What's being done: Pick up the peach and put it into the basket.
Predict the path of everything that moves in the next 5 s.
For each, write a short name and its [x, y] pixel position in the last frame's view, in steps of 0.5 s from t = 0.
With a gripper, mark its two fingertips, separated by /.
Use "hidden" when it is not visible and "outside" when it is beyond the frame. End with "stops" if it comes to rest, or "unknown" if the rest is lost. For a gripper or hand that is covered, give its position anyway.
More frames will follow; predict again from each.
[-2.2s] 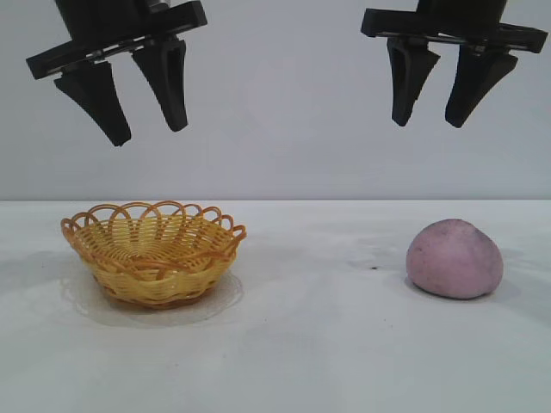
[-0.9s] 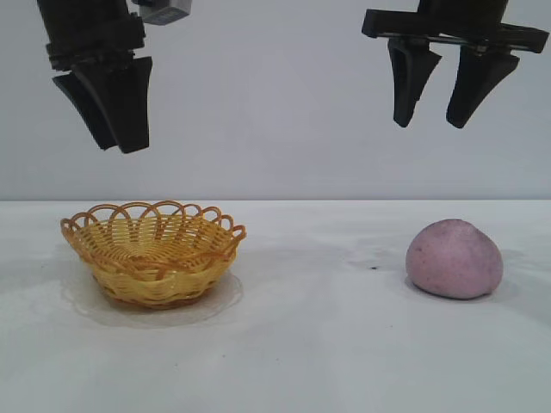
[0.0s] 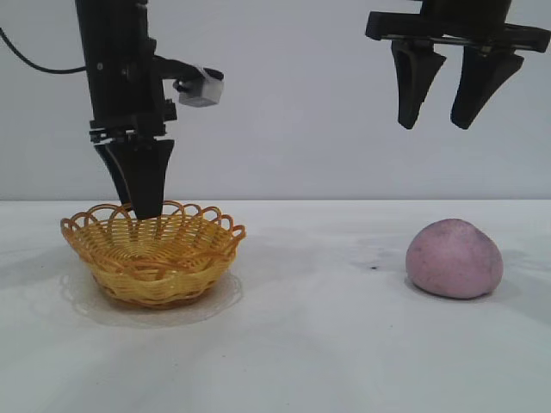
yellow wicker basket: [154, 255] [176, 245] [223, 226] [263, 222] [259, 252] stops
left gripper: [132, 209]/[150, 217] [130, 205]/[139, 210] [141, 191]/[153, 190] [154, 208]/[172, 197] [139, 244]/[174, 226] [107, 222]/[189, 191] [73, 153]/[116, 144] [25, 145]/[28, 147] [0, 146]/[0, 149] outside outside
right gripper: [406, 127]/[461, 127] [408, 128]/[462, 127] [411, 128]/[465, 127] [411, 128]/[465, 127] [411, 128]/[465, 127] [411, 128]/[465, 127] [411, 128]/[465, 127] [413, 129]/[466, 127] [416, 130]/[470, 127] stops

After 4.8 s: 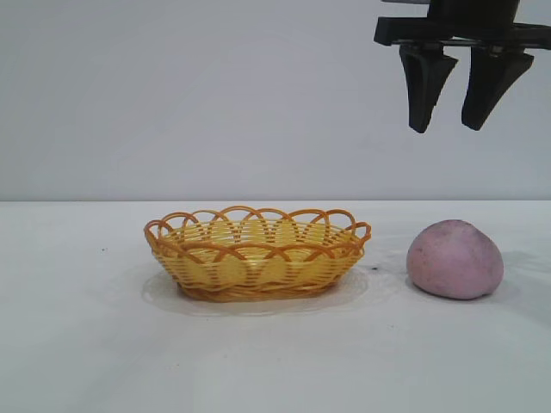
pink peach: [455, 259] [455, 259] [455, 259] [455, 259] [455, 259] [455, 259] [455, 259] [457, 257] [456, 175] [337, 162] [282, 185]
right gripper: [418, 131]/[473, 128] [421, 132]/[475, 129] [428, 134]/[483, 130] [440, 140]/[495, 134] [436, 146]/[493, 139] [426, 158]/[483, 149] [412, 213]/[467, 200] [434, 248]/[472, 233] [444, 163]/[469, 148] [328, 148]/[350, 133] [273, 172]/[298, 157]

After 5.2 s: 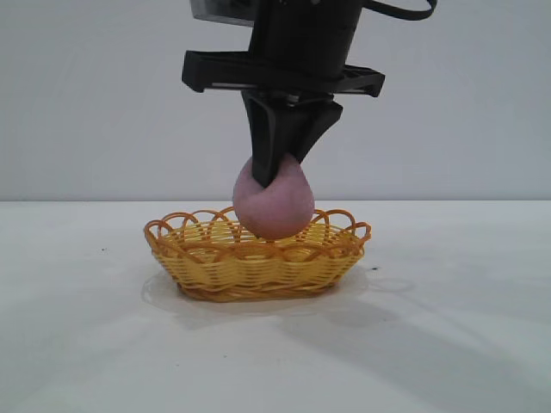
pink peach: [273, 196] [257, 242] stops
right gripper: [263, 184]/[289, 170] [254, 186]/[294, 180] [264, 148]/[303, 145] [426, 135]/[480, 131] [504, 127]/[549, 120] [536, 39]/[549, 33] outside outside outside outside outside

